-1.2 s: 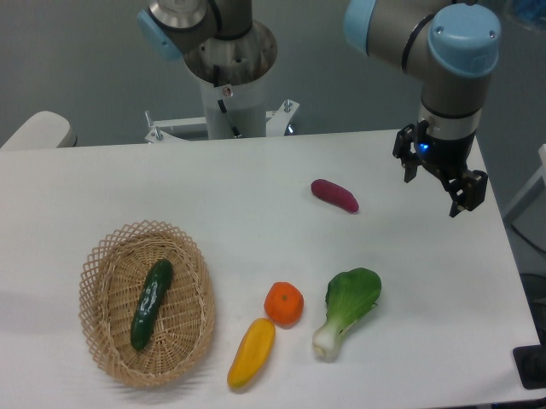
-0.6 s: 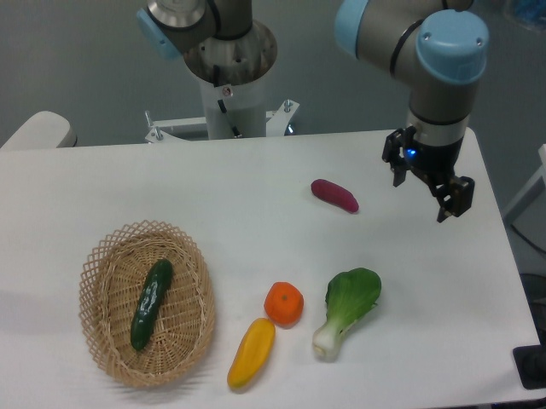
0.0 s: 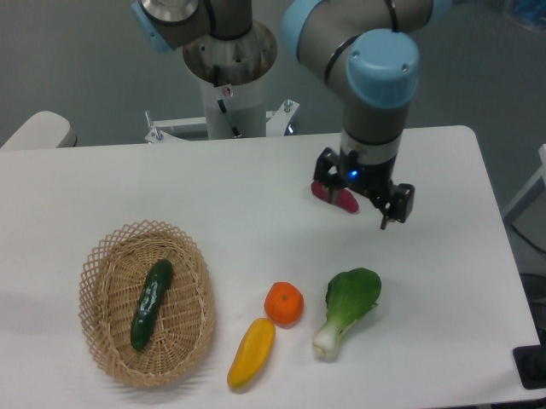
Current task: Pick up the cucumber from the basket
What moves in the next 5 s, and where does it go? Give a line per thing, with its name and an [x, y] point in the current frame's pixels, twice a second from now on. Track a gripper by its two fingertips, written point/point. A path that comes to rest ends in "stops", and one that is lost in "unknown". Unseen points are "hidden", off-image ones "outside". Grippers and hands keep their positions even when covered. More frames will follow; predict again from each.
dark green cucumber: [151, 304] [151, 304] [151, 304] [151, 304] [151, 304] [151, 304] [147, 307] [141, 313] [208, 301] [294, 276] [390, 234]
gripper: [382, 222]/[334, 196] [345, 239]/[294, 223] [273, 261]/[223, 249] [202, 268]/[155, 257] [172, 285]/[129, 271] [170, 295]/[128, 280] [156, 296]/[142, 291] [151, 301]/[142, 298] [179, 307]/[170, 304] [311, 266]/[301, 262] [413, 222]/[404, 216]

